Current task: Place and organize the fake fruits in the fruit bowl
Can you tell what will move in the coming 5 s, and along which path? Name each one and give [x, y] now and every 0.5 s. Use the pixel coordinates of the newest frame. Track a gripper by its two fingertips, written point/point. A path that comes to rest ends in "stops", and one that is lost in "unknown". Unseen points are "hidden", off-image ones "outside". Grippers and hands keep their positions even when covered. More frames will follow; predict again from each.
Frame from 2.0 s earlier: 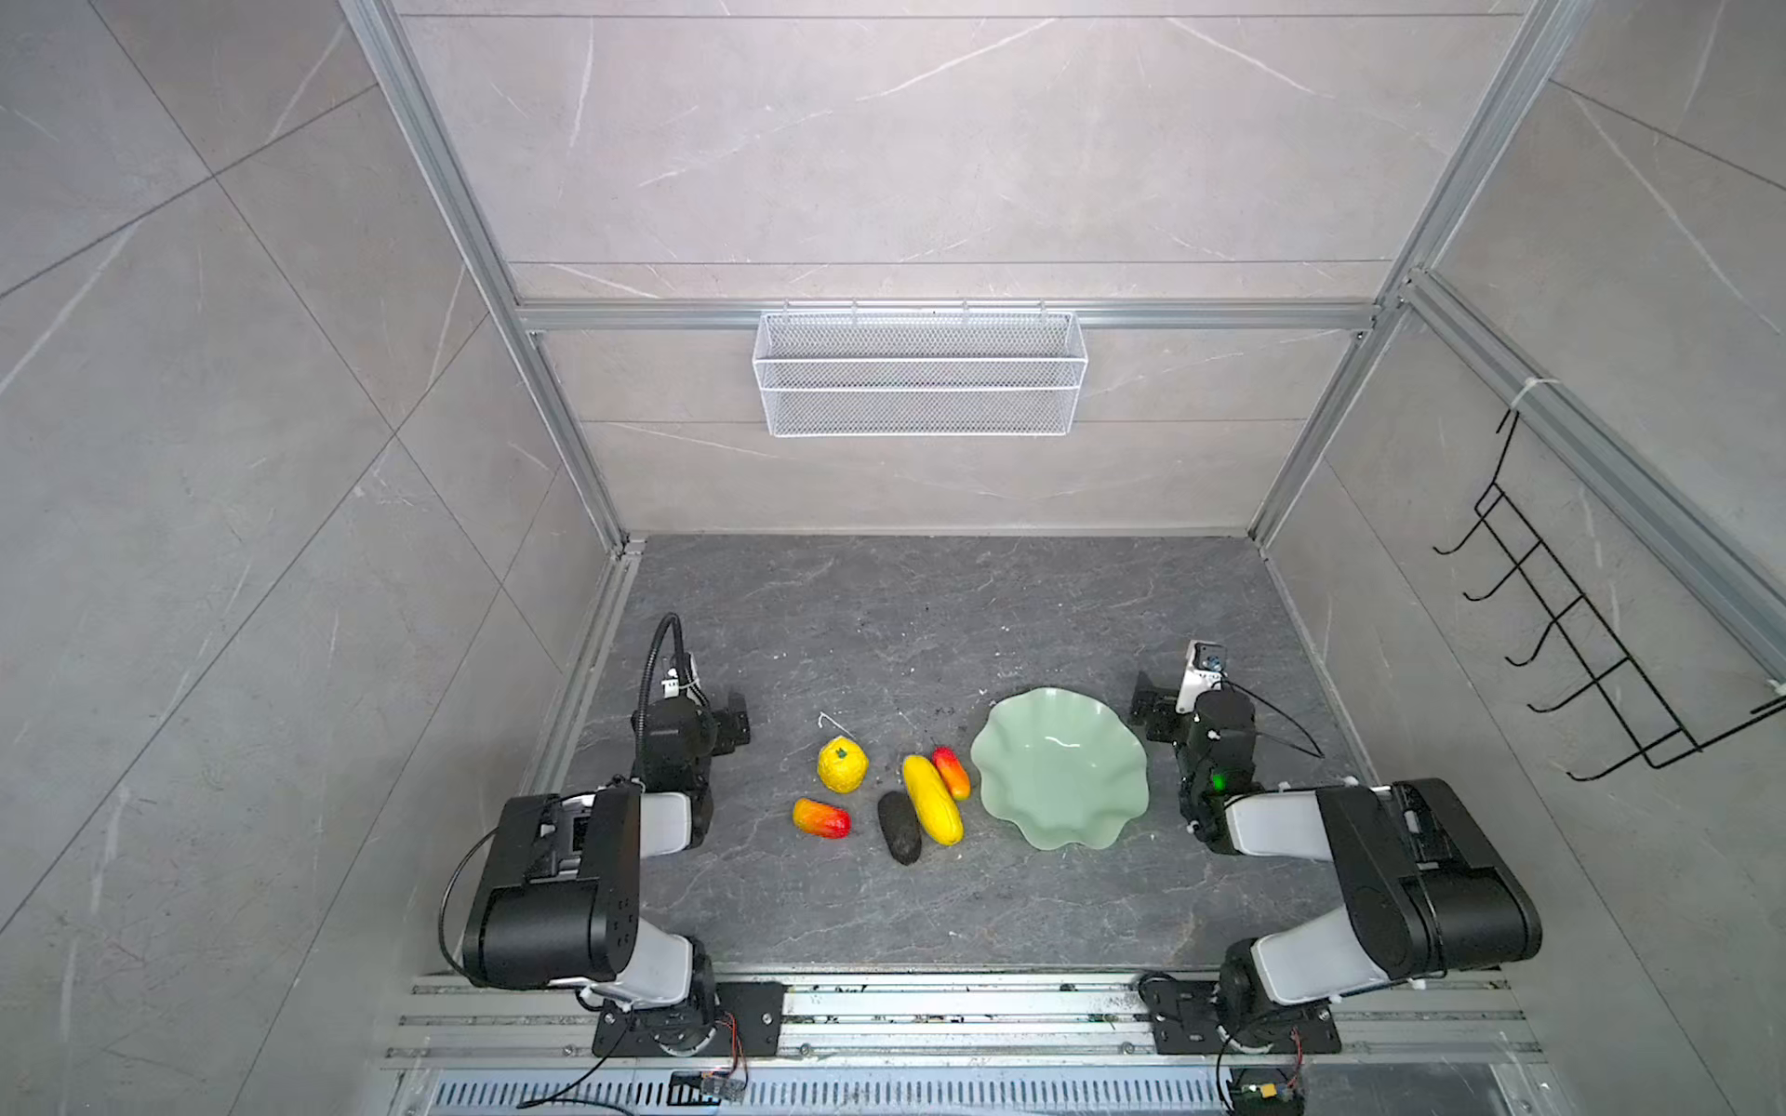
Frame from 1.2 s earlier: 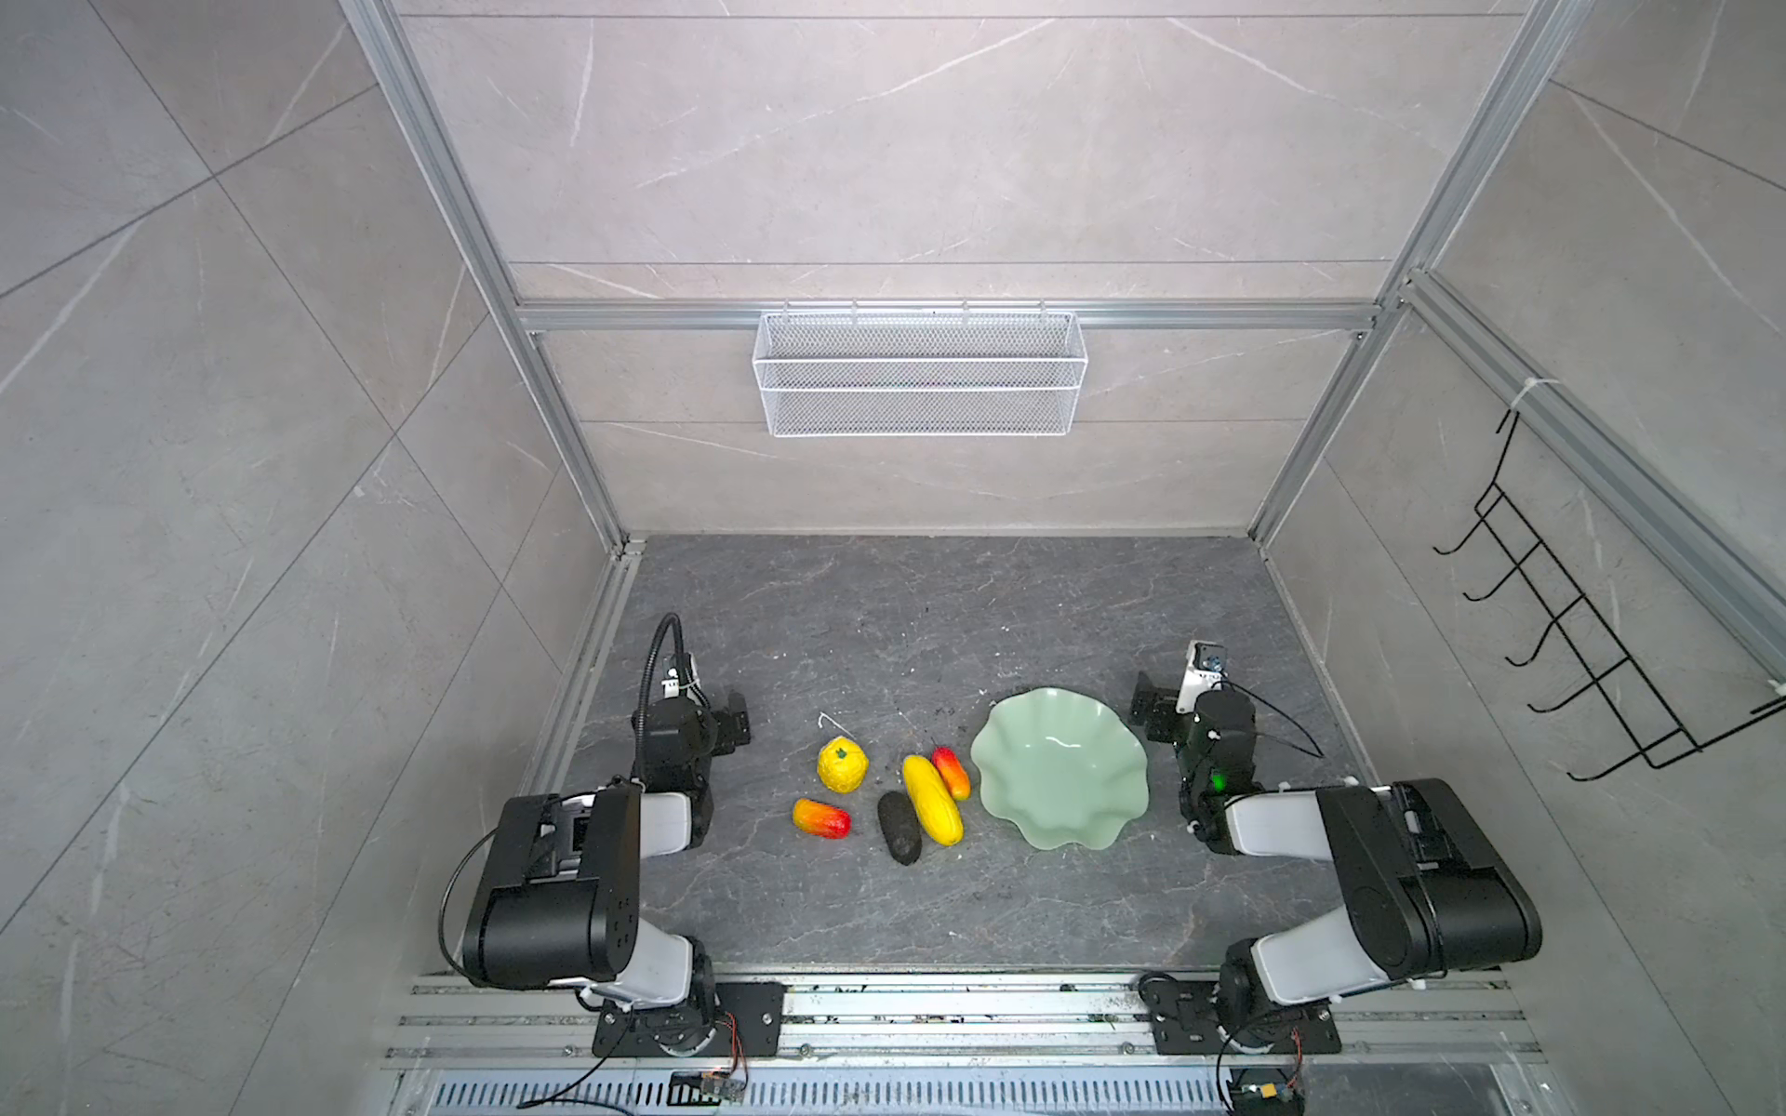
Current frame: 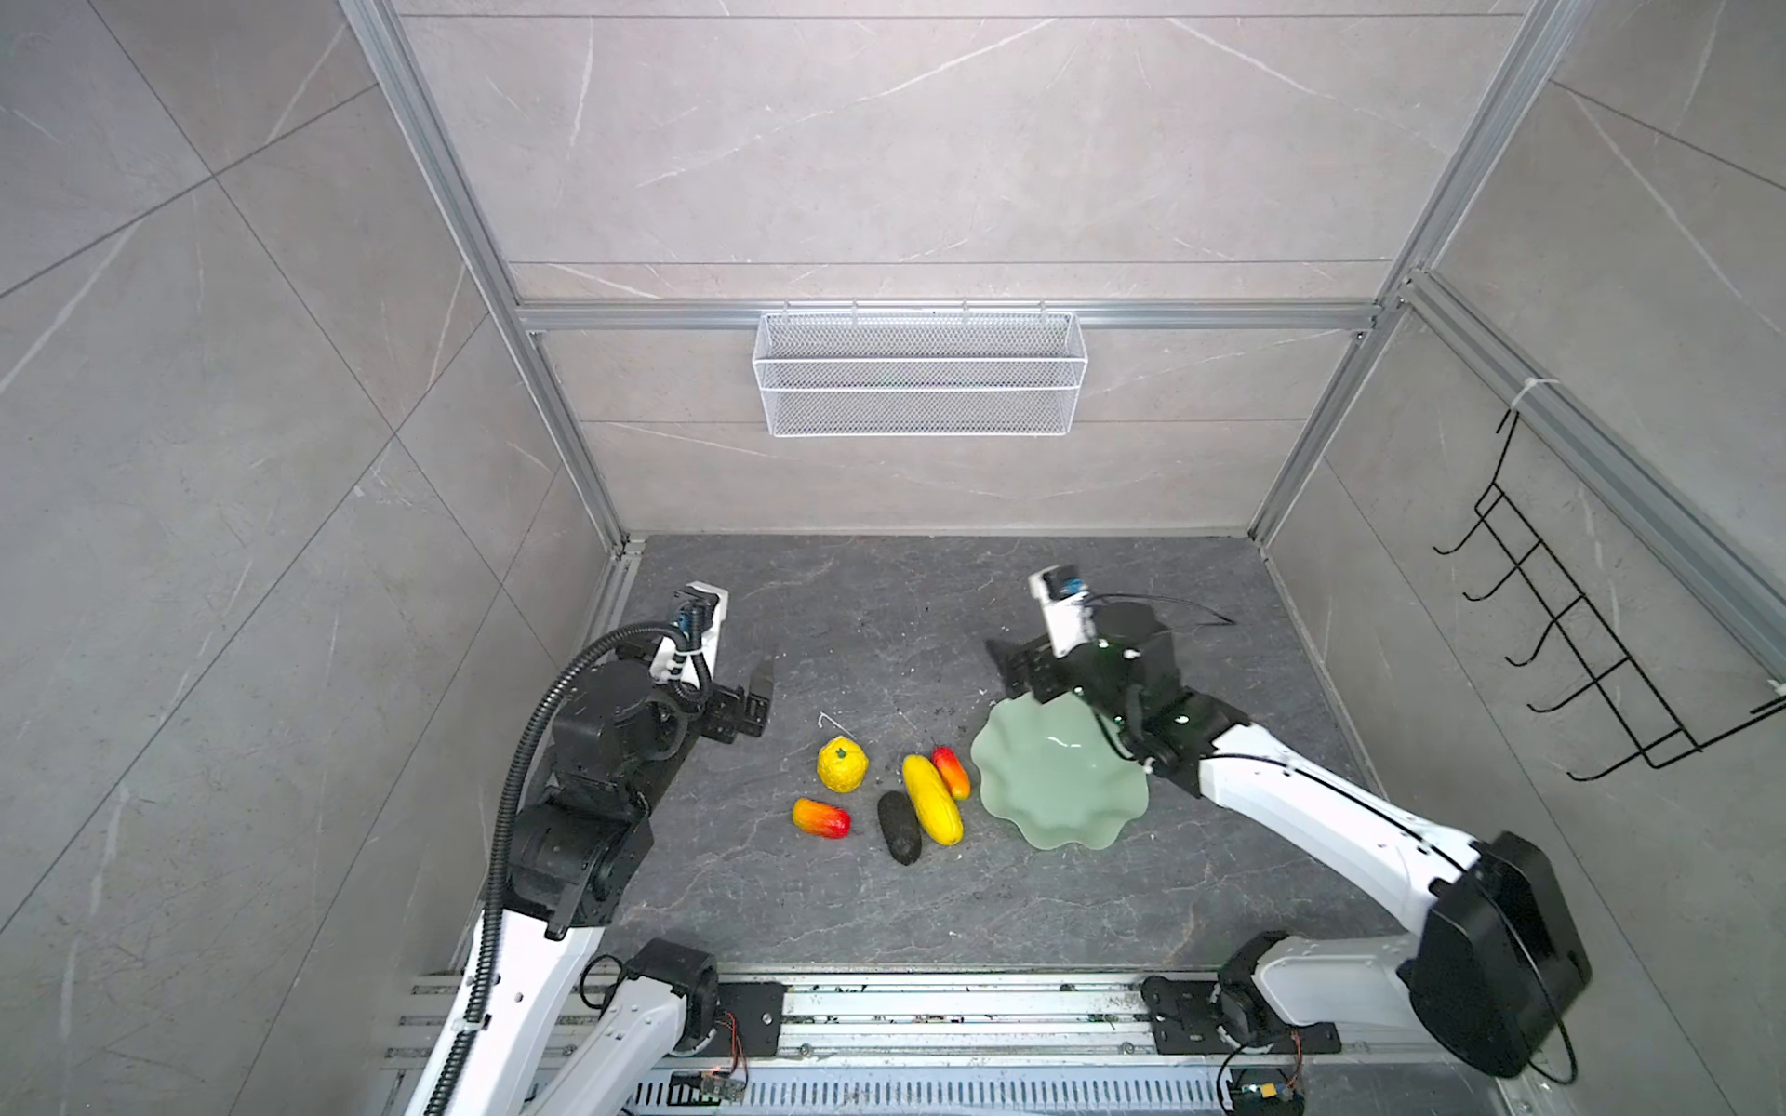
yellow apple: [843, 764] [843, 764] hidden [840, 762] [991, 664] [1046, 728] [1061, 749] [1063, 750] hidden [1063, 751] [1063, 751]
left gripper: [770, 658]/[703, 650] [790, 737]/[731, 709] [781, 728]/[725, 706] stops
right gripper: [985, 642]/[1038, 631] [820, 751]/[857, 714] [815, 770]/[851, 739] [826, 778]/[857, 748] [977, 672]/[1013, 647] [1030, 734]/[1068, 716] [998, 753]/[1043, 728] [930, 758]/[973, 724] [836, 810]/[868, 770] [810, 834]/[834, 794] [815, 830]/[834, 800]

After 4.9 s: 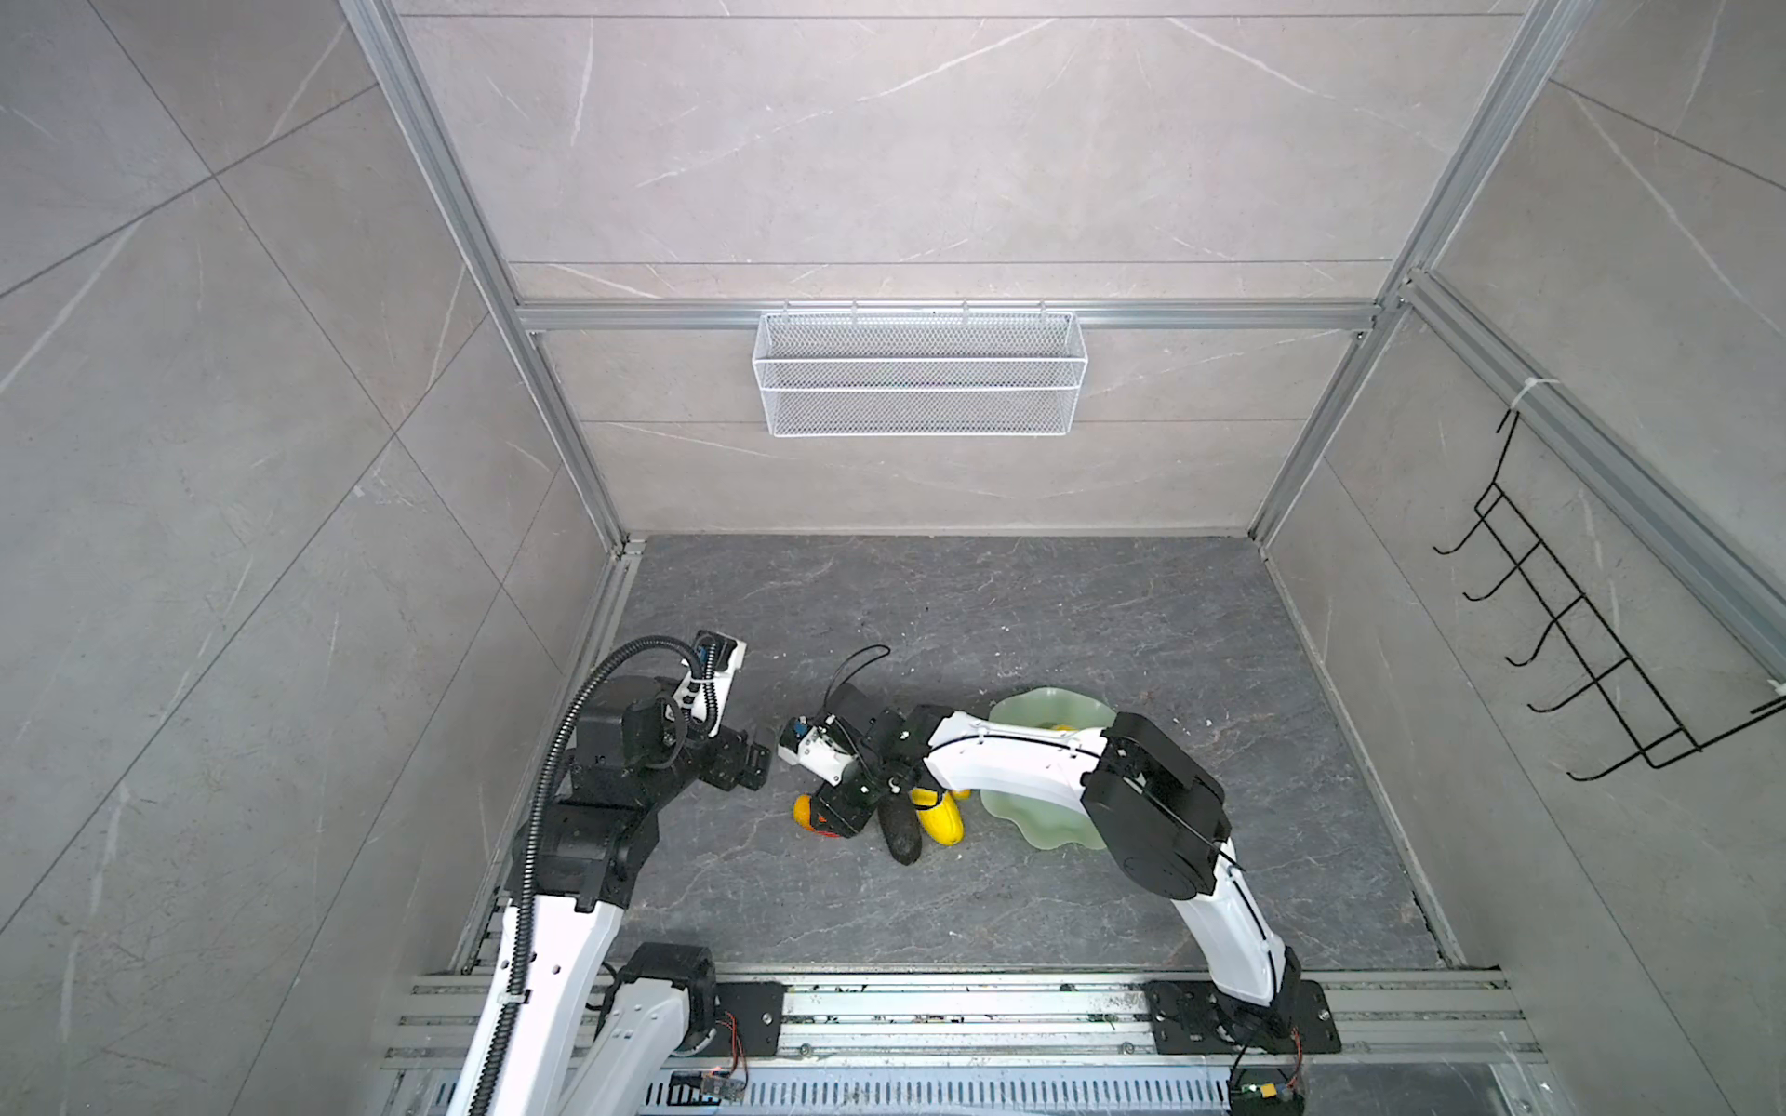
orange mango with red tip: [820, 817] [820, 815] [904, 737] [1027, 759] [1027, 761] [1031, 775] hidden [1032, 778] [1032, 778] hidden [1032, 778]
dark avocado: [899, 826] [899, 826] [899, 826] [899, 826] [899, 826] [899, 826] [899, 826] hidden hidden [885, 812] [1039, 726]
right gripper: [815, 831]/[834, 801] [818, 826]/[834, 798] [901, 745]/[924, 725] [1016, 764]/[1046, 751] [1013, 769]/[1046, 755] [995, 752]/[1046, 734] [913, 799]/[957, 775] [867, 843]/[917, 813] [871, 841]/[909, 817] [873, 822]/[907, 799] [1023, 732]/[1059, 717]

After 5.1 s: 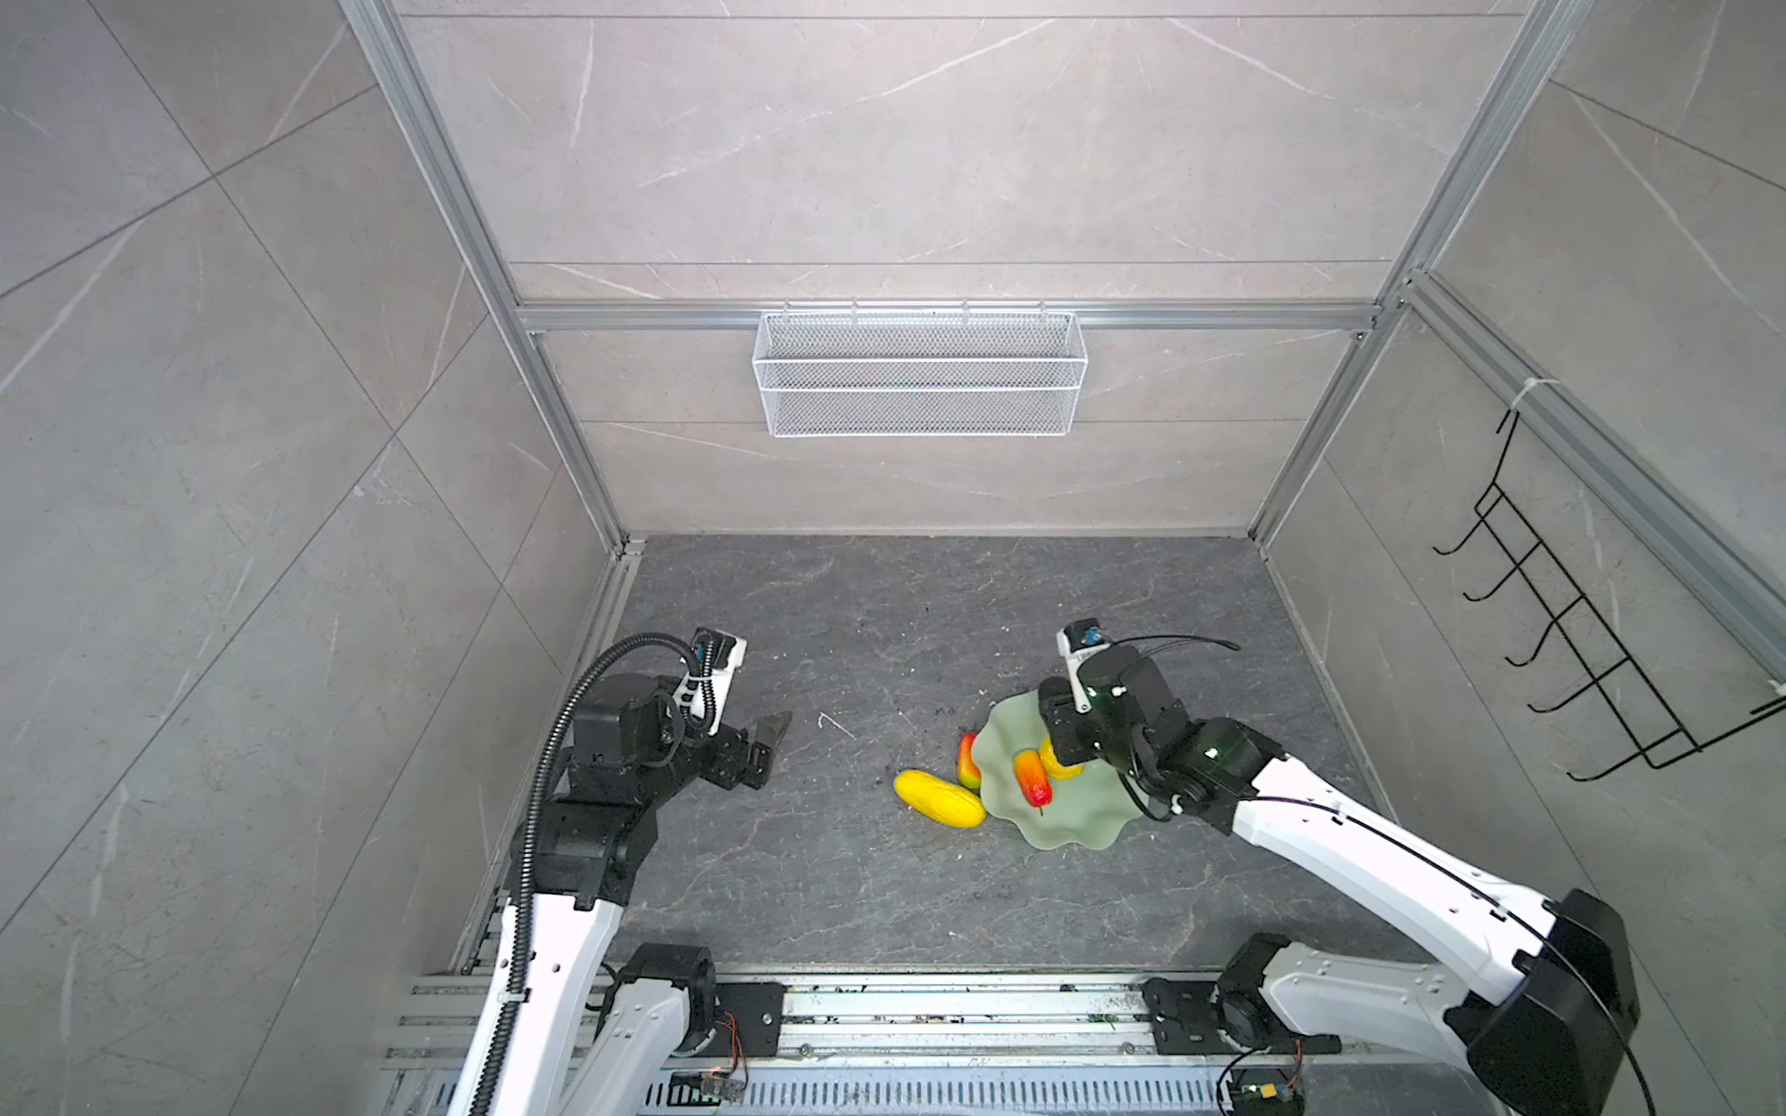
dark avocado: [1061, 714] [1099, 762] [1086, 770] [1083, 775] [1077, 781] hidden hidden hidden [1077, 781] stops
long yellow fruit: [938, 798] [938, 798] [938, 798] [938, 798] [938, 798] [938, 798] [937, 805] [935, 800] [973, 759] [1086, 725] [1094, 733]
right gripper: [1044, 720]/[1080, 706] [1083, 764]/[1119, 756] [1069, 764]/[1105, 762] [1069, 751]/[1112, 752] [1024, 743]/[1074, 736] [899, 812]/[941, 776] [914, 823]/[944, 787] [925, 810]/[950, 783] [962, 764]/[993, 743] [1070, 738]/[1101, 713] [1077, 743]/[1110, 720]

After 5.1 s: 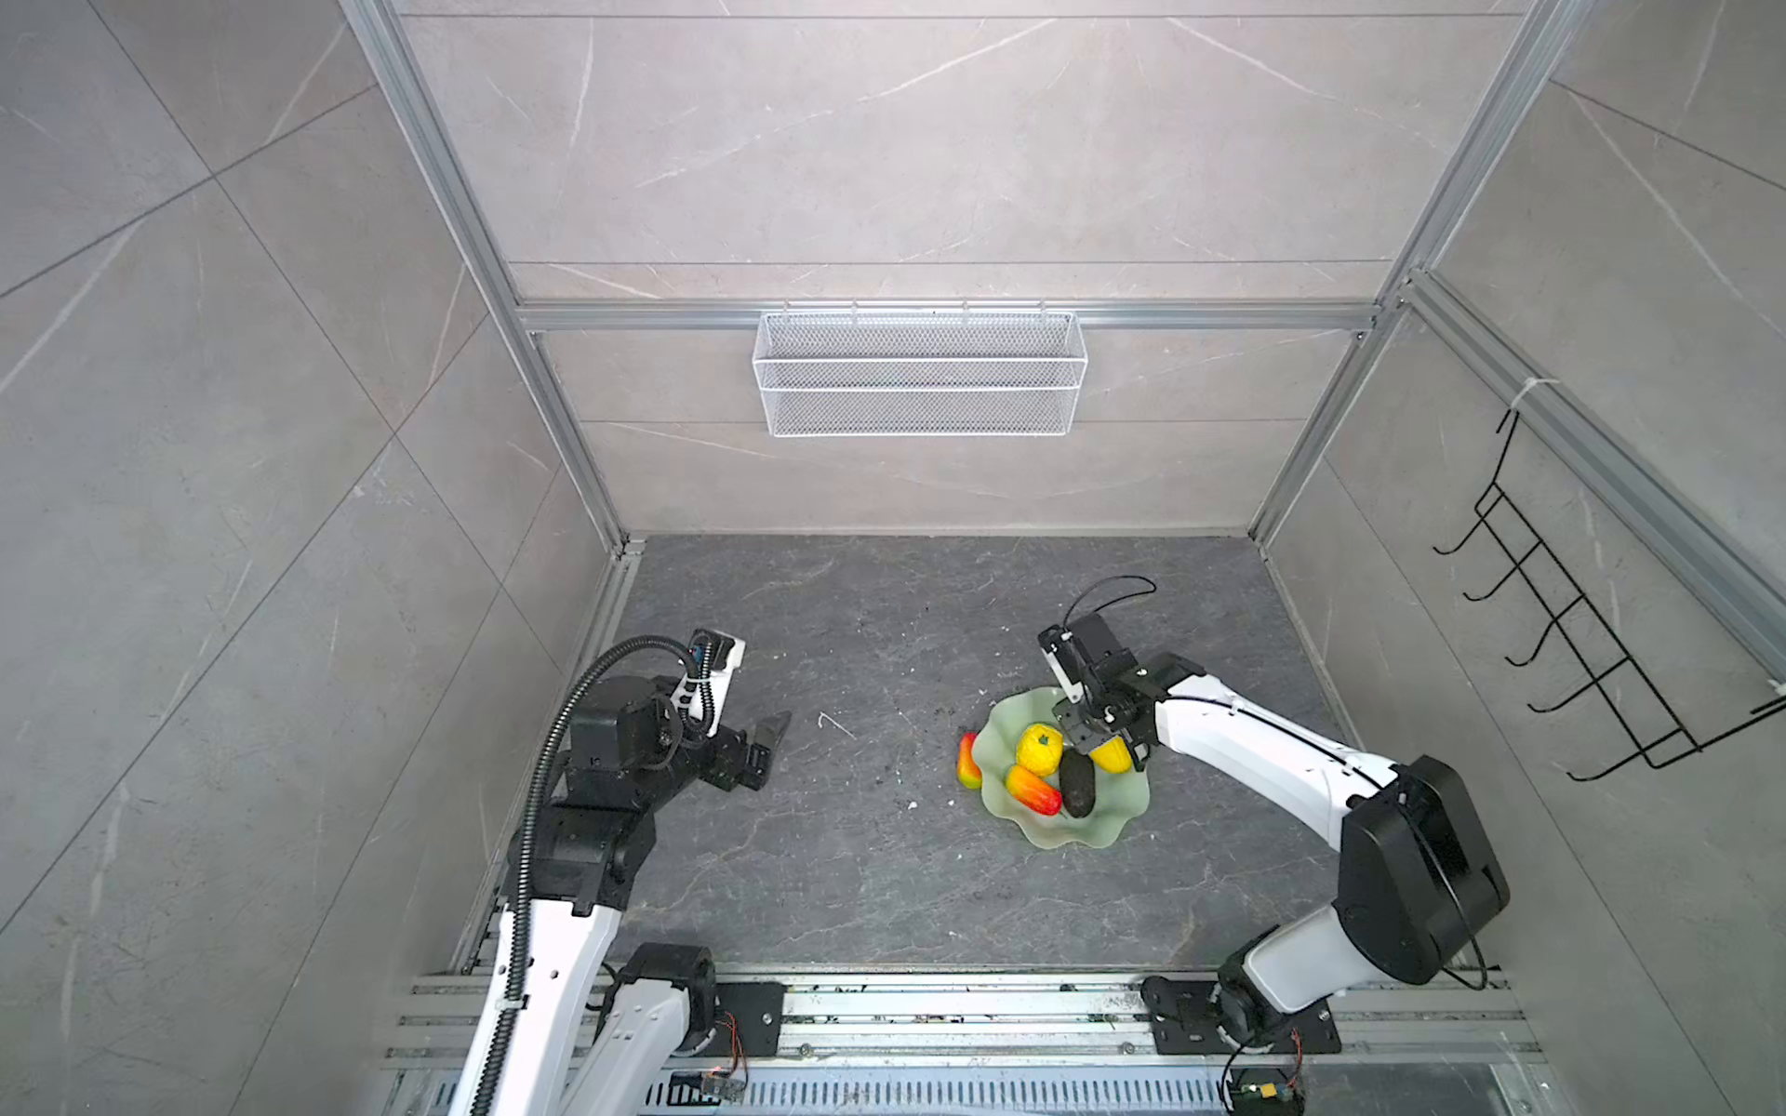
yellow apple: [1041, 748] [1038, 748] [1033, 754] [1030, 760] [1030, 762] [1030, 762] hidden [1035, 762] [1051, 765] [1075, 767] [1080, 767]
orange mango with red tip: [1032, 790] [1032, 792] [1032, 796] [1032, 801] [1032, 801] [1032, 801] [1032, 801] [1035, 801] [1051, 804] [1073, 806] [1077, 806]
dark avocado: [1077, 781] [1077, 784] [1076, 789] [1074, 792] [1074, 792] [1074, 792] [1074, 792] [1077, 793] [1093, 799] [1117, 805] [1122, 806]
green wavy fruit bowl: [1061, 767] [1061, 767] [1061, 767] [1061, 767] [1061, 767] [1061, 767] [1061, 767] [1066, 768] [1082, 774] [1108, 778] [1113, 778]
right gripper: [1077, 745]/[1111, 723] [1077, 748]/[1111, 723] [1073, 754]/[1112, 720] [1033, 758]/[1074, 721] [935, 764]/[977, 731] [902, 792]/[949, 757] [908, 790]/[957, 760] [925, 781]/[982, 753] [934, 778]/[998, 753] [944, 778]/[1017, 753] [950, 774]/[995, 756]

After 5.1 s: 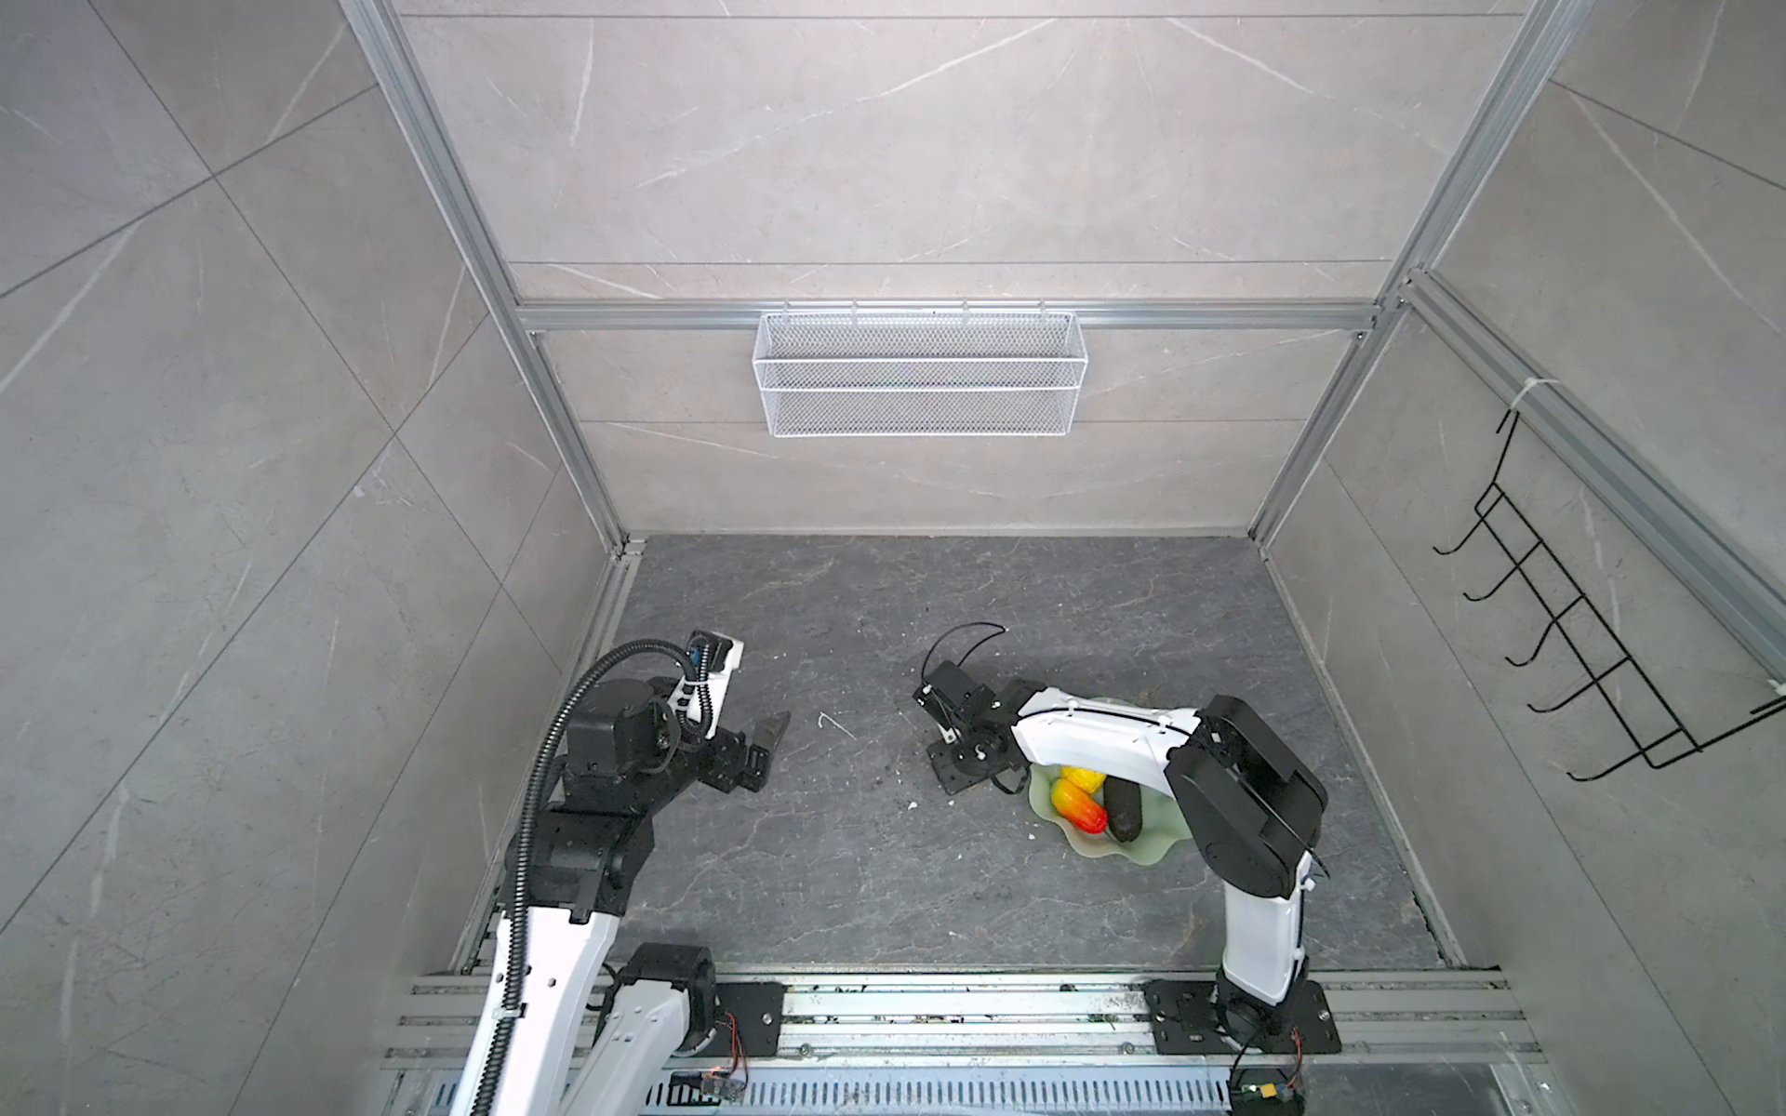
yellow apple: [1080, 767] [1080, 767] [1082, 766] [1084, 763] [1086, 762] [1085, 762] [1083, 763] [1070, 754] [1044, 727] [1034, 709] [1035, 709]
orange mango with red tip: [1077, 806] [1077, 806] [1077, 806] [1077, 806] [1077, 806] [1077, 806] [1076, 806] [1064, 794] [1034, 762] [1019, 742] [1019, 742]
dark avocado: [1122, 806] [1122, 806] [1122, 806] [1122, 806] [1122, 805] [1122, 804] [1123, 804] [1111, 790] [1081, 759] [1066, 743] [1066, 745]
long yellow fruit: hidden hidden hidden hidden hidden [1146, 761] [1135, 748] [1113, 724] [1091, 705] stops
red and yellow mango: hidden [1028, 738] [1094, 762] [1113, 785] [1113, 798] [1108, 809] [1110, 809] [1100, 799] [1068, 773] [1049, 756] [1049, 756]
green wavy fruit bowl: [1113, 778] [1113, 778] [1113, 778] [1113, 778] [1113, 778] [1113, 778] [1113, 778] [1101, 767] [1074, 740] [1061, 725] [1061, 725]
right gripper: [952, 773]/[988, 756] [1015, 744]/[1048, 731] [1081, 767]/[1112, 756] [1099, 791]/[1133, 776] [1142, 784]/[1169, 769] [1196, 767]/[1209, 757] [1164, 763]/[1173, 754] [1123, 751]/[1131, 742] [1077, 737]/[1085, 728] [1072, 726]/[1080, 716] [1119, 709]/[1126, 699]

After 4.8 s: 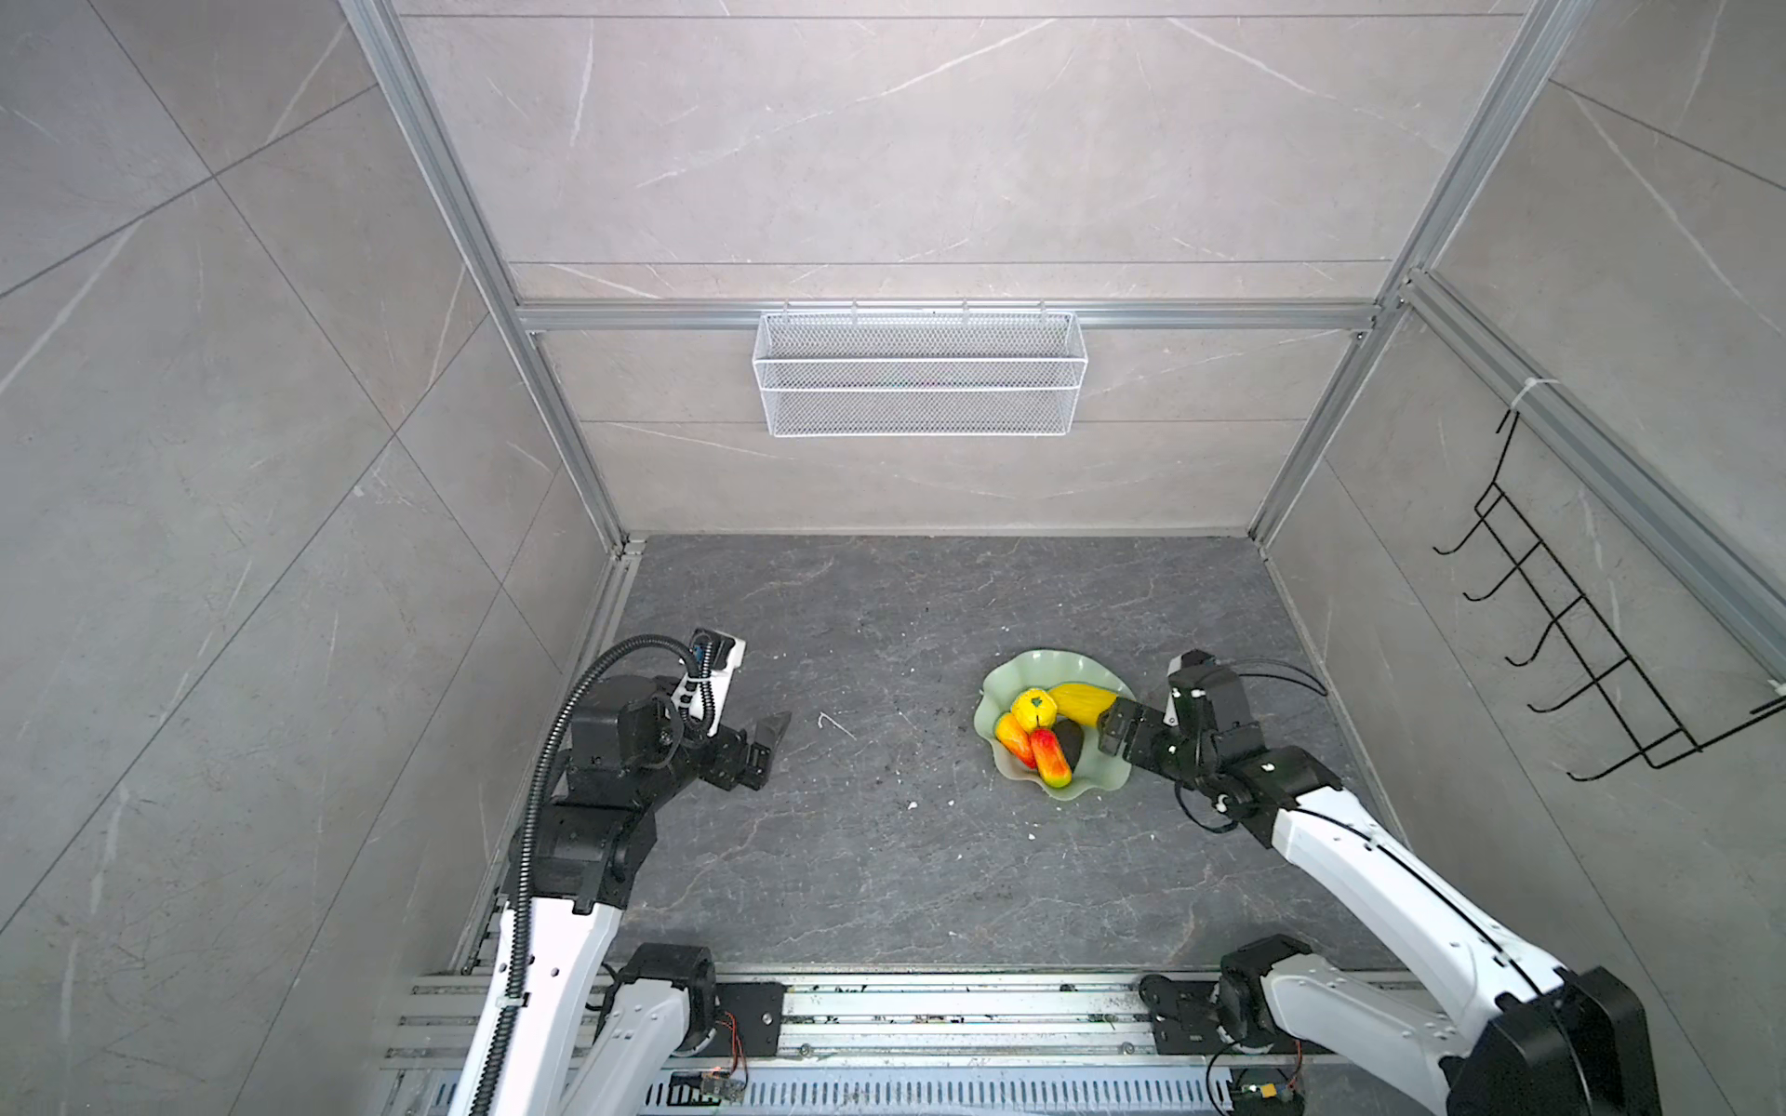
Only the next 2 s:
left gripper: [787, 711]/[728, 697] [767, 661]/[717, 661] [752, 717]/[732, 712] [742, 700]/[734, 695] [742, 700]/[734, 695]
right gripper: [1097, 723]/[1105, 711] [1153, 689]/[1158, 681] stops

